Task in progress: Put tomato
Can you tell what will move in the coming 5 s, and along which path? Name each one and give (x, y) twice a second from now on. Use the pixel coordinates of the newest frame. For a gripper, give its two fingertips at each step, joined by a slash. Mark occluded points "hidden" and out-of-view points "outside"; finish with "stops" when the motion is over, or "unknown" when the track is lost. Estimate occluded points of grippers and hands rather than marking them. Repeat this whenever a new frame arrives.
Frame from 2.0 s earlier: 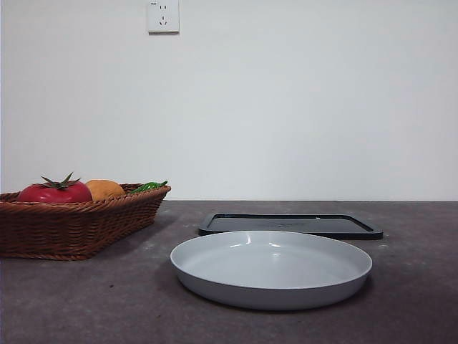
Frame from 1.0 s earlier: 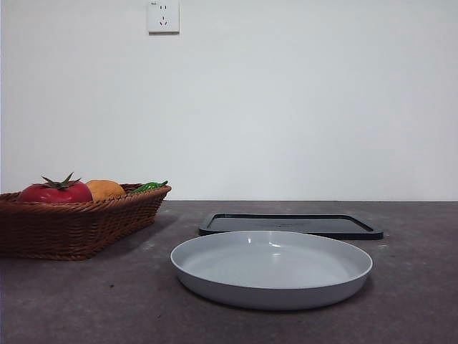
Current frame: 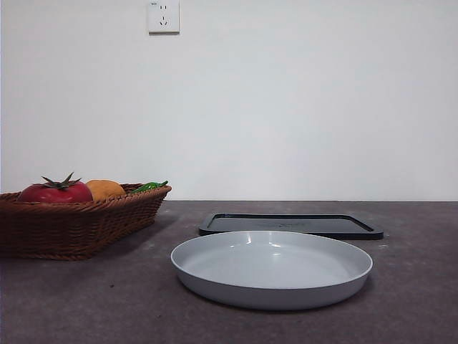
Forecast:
red tomato: (55, 212) (55, 212) (55, 212) (55, 212) (55, 212) (54, 213) (78, 177) (185, 128) (258, 208) (269, 231) (277, 229)
left gripper: outside outside (0, 80)/(56, 57) (15, 134)/(75, 114) (29, 185)/(87, 176) (35, 207)/(88, 207) (60, 172)/(111, 171) (162, 125)/(218, 119) (236, 202)/(293, 204) (238, 229)/(299, 231) (224, 197)/(288, 190)

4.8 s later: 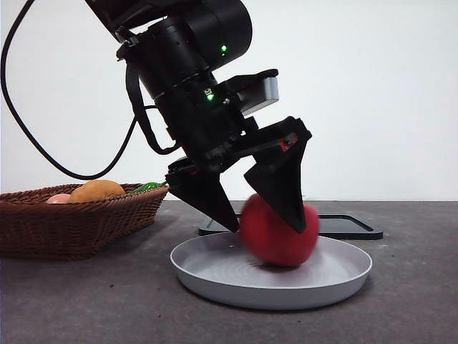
red tomato: (278, 229) (275, 229) (267, 234) (267, 235) (278, 230) (271, 234) (266, 235) (267, 235) (261, 184) (264, 142) (288, 194)
left gripper: (237, 231)/(303, 232) (209, 154)/(271, 139) (62, 28)/(118, 41) (5, 0)/(48, 18) (0, 0)/(40, 18) stops
right gripper: outside outside outside (411, 0)/(448, 5) (328, 6)/(374, 61) (271, 118)/(327, 150) (236, 192)/(300, 206) (233, 221)/(297, 225) (233, 177)/(290, 179) (241, 137)/(290, 138) (269, 192)/(309, 190)

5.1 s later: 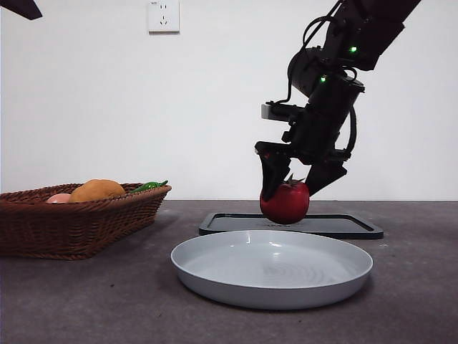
right gripper: (266, 201)/(306, 198) (268, 176)/(312, 177) (302, 88)/(344, 94) outside outside outside outside outside outside outside outside

